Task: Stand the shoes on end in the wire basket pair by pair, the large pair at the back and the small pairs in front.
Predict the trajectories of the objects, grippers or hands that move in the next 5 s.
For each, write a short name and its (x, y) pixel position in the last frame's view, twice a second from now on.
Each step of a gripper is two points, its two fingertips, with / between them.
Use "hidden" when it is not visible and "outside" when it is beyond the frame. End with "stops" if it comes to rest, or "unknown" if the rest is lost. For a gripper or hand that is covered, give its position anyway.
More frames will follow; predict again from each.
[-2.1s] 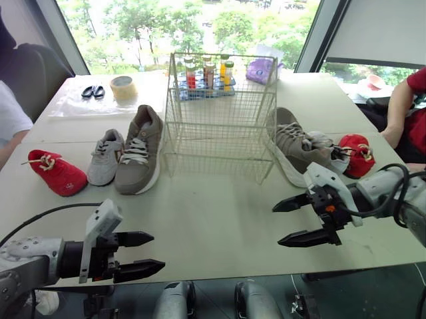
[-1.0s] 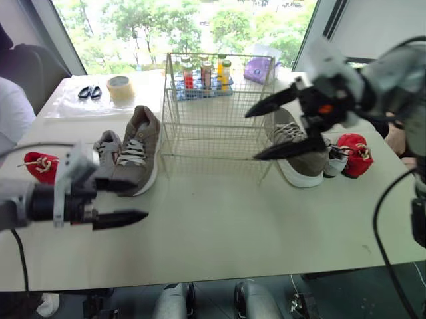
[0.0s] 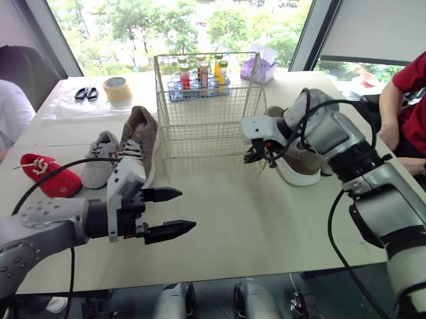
large grey-brown sneaker: (292, 147) (293, 147) (295, 147) (298, 149) (299, 150) (299, 150) (295, 140) (301, 80) (297, 7) (230, 24) (197, 33)
small white sneaker: (319, 152) (321, 153) (323, 153) (327, 155) (328, 156) (328, 157) (325, 156) (326, 155) (326, 154) stops
small white sneaker: (100, 160) (101, 159) (102, 158) (107, 158) (109, 158) (109, 158) (106, 159) (105, 158) (104, 158) stops
left gripper: (182, 193)/(196, 223) (186, 194)/(199, 224) (190, 194)/(202, 224) (201, 188)/(217, 213) (215, 192)/(234, 215) (213, 200)/(231, 224) (204, 188)/(221, 210) (166, 106)/(177, 117) (126, 0)/(142, 0) (143, 2)/(151, 6) (148, 6)/(146, 15)
right gripper: (244, 157)/(244, 162) (239, 156)/(240, 165) (235, 156)/(237, 169) (278, 123)/(267, 137) (332, 127)/(305, 136) (322, 147)/(297, 156) (308, 140)/(300, 147) (320, 86)/(311, 91) (326, 0)/(316, 2) (288, 7)/(277, 17) (293, 21)/(281, 34)

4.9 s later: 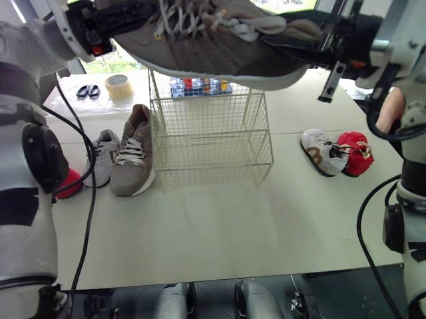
large grey-brown sneaker: (210, 40) (148, 8) (136, 3) (181, 16) (212, 13) (244, 17) (238, 40) (232, 54) (223, 74) (226, 76) (236, 74)
left gripper: (157, 7)/(153, 17) (111, 1)/(118, 10) (109, 13)/(116, 21) (146, 32)/(150, 41) (154, 62)/(163, 68) (154, 122)/(172, 127) (148, 153)/(168, 164) (148, 151)/(168, 160) (151, 152)/(171, 160) (85, 87)/(91, 89) (130, 110)/(134, 115)
right gripper: (273, 20)/(260, 39) (374, 23)/(367, 18) (248, 3)/(238, 0) (228, 0)/(217, 0) (247, 0)/(237, 0) (269, 11)/(259, 16) (249, 34)/(238, 51) (247, 45)/(234, 66) (256, 43)/(240, 62) (315, 35)/(300, 65) (251, 143)/(256, 185)

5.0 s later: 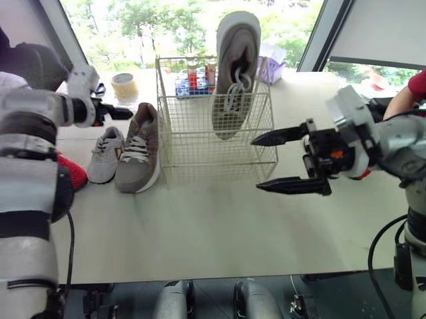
wire basket: (216, 120) (217, 118) (221, 118) (225, 120) (225, 120) (225, 120) (227, 120) (224, 121) (219, 122) (218, 122) (216, 122)
large grey-brown sneaker: (236, 74) (237, 73) (242, 72) (245, 75) (247, 75) (244, 74) (248, 76) (243, 78) (238, 79) (237, 79) (233, 79)
large grey-brown sneaker: (139, 149) (135, 123) (103, 15) (173, 12) (191, 42) (192, 74) (194, 75) (191, 78) (187, 80) (186, 80) (182, 80)
small white sneaker: (329, 154) (329, 154) (331, 156) (334, 158) (335, 158) (333, 158) (335, 159) (332, 158) (328, 157) (325, 155) (321, 150)
small white sneaker: (106, 156) (105, 154) (108, 152) (112, 151) (113, 151) (112, 152) (115, 151) (114, 153) (111, 156) (110, 156) (107, 157)
small red shoe: (358, 157) hidden (362, 159) (364, 161) (365, 161) (364, 161) (365, 162) (362, 161) (358, 159) (357, 158) (354, 156)
left gripper: (130, 110)/(134, 115) (124, 100)/(129, 105) (83, 13)/(92, 14) (151, 8)/(167, 10) (172, 29)/(185, 34) (166, 43)/(195, 57) (158, 116)/(182, 127) (188, 163)/(210, 179) (203, 179)/(224, 197) (195, 177)/(216, 194) (189, 172)/(210, 189)
right gripper: (251, 143)/(256, 185) (254, 140)/(252, 180) (275, 119)/(265, 153) (284, 102)/(274, 138) (286, 101)/(276, 137) (279, 106)/(271, 140) (323, 101)/(300, 120) (353, 142)/(325, 151) (350, 171)/(324, 174) (339, 160)/(314, 166) (330, 146)/(309, 155)

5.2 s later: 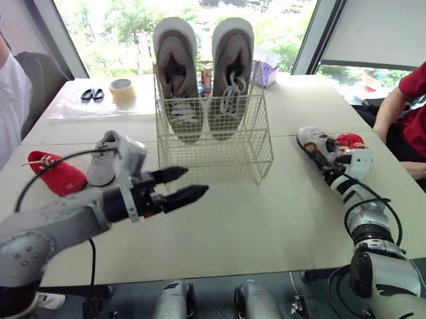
small white sneaker: (319, 148) hidden (223, 0) (223, 11) (201, 10) (181, 3) (185, 7) (189, 12) (197, 19) (201, 22) (201, 21)
left gripper: (188, 169)/(209, 187) (73, 0)/(87, 11) (106, 0)/(145, 0) (140, 0)/(156, 13) (146, 0)/(151, 11) (134, 6)/(143, 12) (147, 17)/(155, 27) (155, 26)/(162, 39) (162, 32)/(168, 44) stops
right gripper: (328, 142)/(308, 150) outside (243, 0)/(216, 15) (241, 2)/(212, 40) (270, 2)/(247, 28) (294, 0)/(283, 0) (275, 0)/(263, 0) (258, 0)/(247, 0) (247, 0)/(236, 0) stops

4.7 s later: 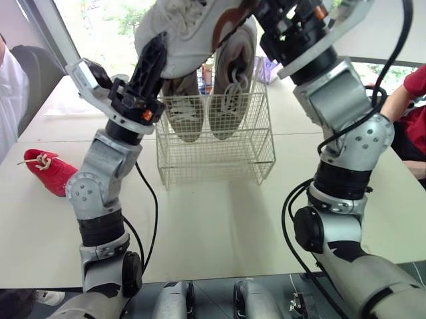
wire basket: (214, 121) (214, 121) (212, 121) (206, 121) (204, 120) (204, 120) (204, 120) (209, 120) (214, 120) stops
large grey-brown sneaker: (232, 76) (232, 76) (230, 75) (224, 73) (223, 72) (222, 72) (223, 72) (229, 73) (235, 73) stops
large grey-brown sneaker: (178, 78) (178, 78) (177, 77) (169, 75) (167, 74) (166, 74) (167, 74) (173, 74) (179, 74) (181, 74) (183, 75)
small white sneaker: (201, 21) (201, 23) (212, 31) (250, 45) (240, 92) (240, 116) (237, 120) (240, 121) (243, 122) stops
small white sneaker: hidden hidden (103, 158) (96, 159) (94, 159) (94, 159) (95, 159) (100, 157) (104, 155) (114, 128) (132, 83)
left gripper: (165, 31)/(171, 45) (166, 34)/(172, 48) (165, 61)/(174, 76) (153, 134)/(173, 146) (152, 154)/(172, 167) (151, 152)/(171, 165) (149, 153)/(169, 165) (92, 124)/(104, 131) (86, 122)/(90, 126) (113, 105)/(118, 109) (124, 57)/(132, 59)
right gripper: (245, 0)/(235, 0) (248, 0)/(239, 0) (260, 0)/(251, 0) (278, 9)/(271, 13) (243, 53)/(247, 73) (242, 79)/(246, 98) (252, 56)/(248, 92) (248, 83)/(252, 129) (234, 143)/(247, 191) (235, 156)/(244, 200) (244, 139)/(247, 177)

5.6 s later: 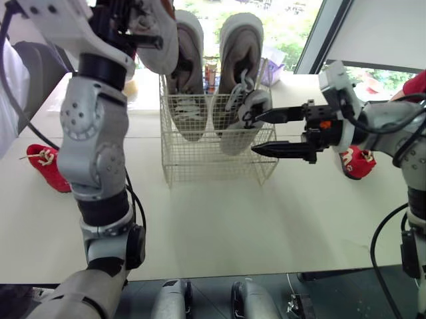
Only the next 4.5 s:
large grey-brown sneaker: (238, 76) (243, 76) (248, 77) (250, 77) (251, 78) (251, 78) (246, 78) (242, 78) (237, 78) (232, 74)
large grey-brown sneaker: (184, 75) (188, 76) (192, 76) (193, 76) (193, 76) (192, 77) (188, 78) (185, 79) (180, 79) (172, 77)
small white sneaker: (153, 30) (173, 70) (194, 110) (197, 119) (197, 120) (196, 121) (193, 122) (190, 122) (186, 123) (180, 123)
small red shoe: (357, 158) (361, 159) (365, 161) (365, 161) (365, 161) (364, 161) (361, 158) (357, 156) (364, 123) (409, 3)
left gripper: (136, 0)/(148, 0) (159, 48)/(169, 49) (181, 97)/(191, 98) (171, 108)/(189, 114) (171, 135)/(193, 148) (188, 175)/(208, 198) (192, 182)/(212, 205) (196, 189)/(216, 213) (180, 168)/(198, 187) (120, 68)/(132, 66)
right gripper: (255, 118)/(251, 148) (263, 122)/(258, 151) (271, 127)/(264, 154) (272, 131)/(266, 156) (315, 122)/(301, 138) (377, 112)/(351, 115) (370, 130)/(347, 133) (363, 148)/(343, 151) (367, 125)/(351, 130) (413, 7)/(393, 17)

